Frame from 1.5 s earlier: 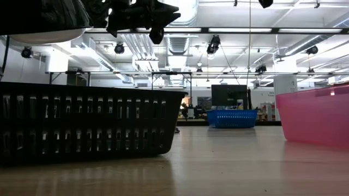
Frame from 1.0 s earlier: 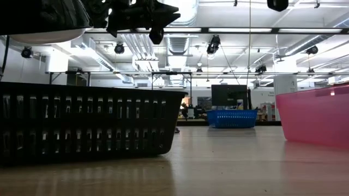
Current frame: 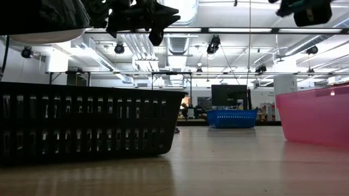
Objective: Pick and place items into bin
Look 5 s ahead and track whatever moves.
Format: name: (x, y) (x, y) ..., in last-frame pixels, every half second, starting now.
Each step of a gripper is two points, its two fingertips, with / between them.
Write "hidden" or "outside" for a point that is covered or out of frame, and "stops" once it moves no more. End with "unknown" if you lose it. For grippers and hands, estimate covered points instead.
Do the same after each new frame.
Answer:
robot's right gripper: (282, 16)/(282, 16) (316, 37)/(316, 37) (341, 56)/(341, 57) (337, 79)/(337, 80) outside outside (339, 116)/(339, 116) (337, 121)/(337, 121) (333, 119)/(338, 121) (325, 97)/(331, 103) (250, 36)/(253, 42)

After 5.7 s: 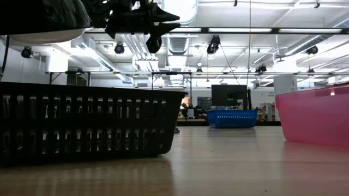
robot's left gripper: (179, 24)/(179, 19) (170, 50)/(171, 45) (131, 80)/(133, 75) (108, 97)/(109, 95) (93, 111)/(94, 108) (88, 123)/(89, 119) (90, 130)/(92, 128) (85, 137)/(86, 136) (92, 131)/(92, 131) (117, 111)/(117, 111) (151, 79)/(152, 78)

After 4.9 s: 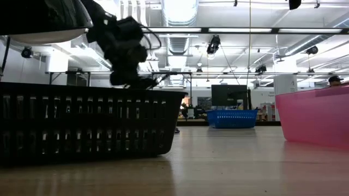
black coiled cable: (148, 86) (174, 45) (180, 32) (180, 28) (180, 25) (180, 25) (179, 24) (178, 24) (177, 24) (177, 24) (182, 19)
robot's left gripper: (141, 89)/(141, 88) (173, 48)/(173, 47) (175, 41)/(175, 41) (177, 36)/(177, 35) (177, 35)/(177, 35) (177, 33)/(178, 32) stops
robot's right gripper: outside outside outside/(248, 4) (225, 7)/(226, 16) (201, 9)/(202, 18) (191, 16)/(192, 25) (183, 13)/(183, 23) (177, 9)/(176, 17) (177, 12)/(177, 16) (177, 14)/(177, 14) (181, 10)/(181, 10)

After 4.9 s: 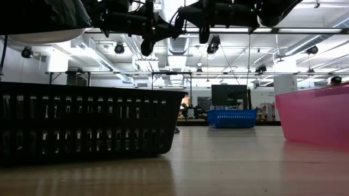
black coiled cable: (178, 22) (197, 8) (213, 4) (234, 2) (266, 1) (311, 9) (325, 41) (339, 73) (346, 101) (340, 122) (335, 133)
robot's left gripper: (177, 34)/(178, 32) (176, 39)/(178, 32) stops
robot's right gripper: (179, 11)/(179, 12) outside outside outside outside outside outside outside outside outside outside

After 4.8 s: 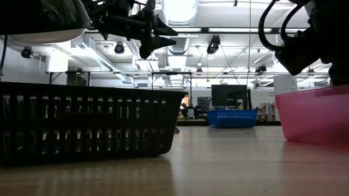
black bundled cable: (159, 130) (159, 130) (159, 130) (159, 130) (159, 130) (159, 130) (159, 130) (159, 130) (159, 130) (159, 130) (163, 118)
robot's left gripper: (175, 42)/(177, 35) (175, 42)/(177, 35) (176, 41)/(177, 34) (175, 42)/(177, 34) (173, 51)/(175, 43) (154, 77)/(157, 70) (150, 81)/(150, 75) (141, 121)/(141, 117) (132, 133)/(132, 131) (125, 144)/(125, 144) (138, 121)/(138, 121)
robot's right gripper: outside outside outside outside outside outside/(237, 2) (236, 6)/(236, 8) (236, 6)/(236, 8) (236, 5)/(236, 8) (236, 6)/(236, 8) (239, 15)/(240, 16)

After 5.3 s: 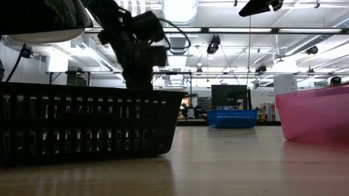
black bundled cable: (168, 100) (183, 76) (196, 51) (209, 27) (208, 28) (207, 28) (207, 28) (206, 29) (217, 32) (246, 39) (274, 47)
robot's left gripper: (153, 102)/(153, 101) (177, 76)/(177, 76) (201, 46)/(201, 46) (205, 32)/(205, 32) (205, 33)/(205, 33) (205, 32)/(205, 32) (205, 32)/(205, 32) (204, 33)/(204, 33) (203, 35)/(205, 32) (201, 39)/(203, 35) (200, 40)/(203, 37)
robot's right gripper: (240, 16)/(241, 16) (239, 7)/(239, 8) outside outside/(232, 8) (215, 5)/(220, 16) (207, 13)/(212, 22) (207, 16)/(211, 22) (208, 17)/(209, 19) (209, 20)/(210, 21) (223, 25)/(223, 26) (248, 35)/(248, 36)

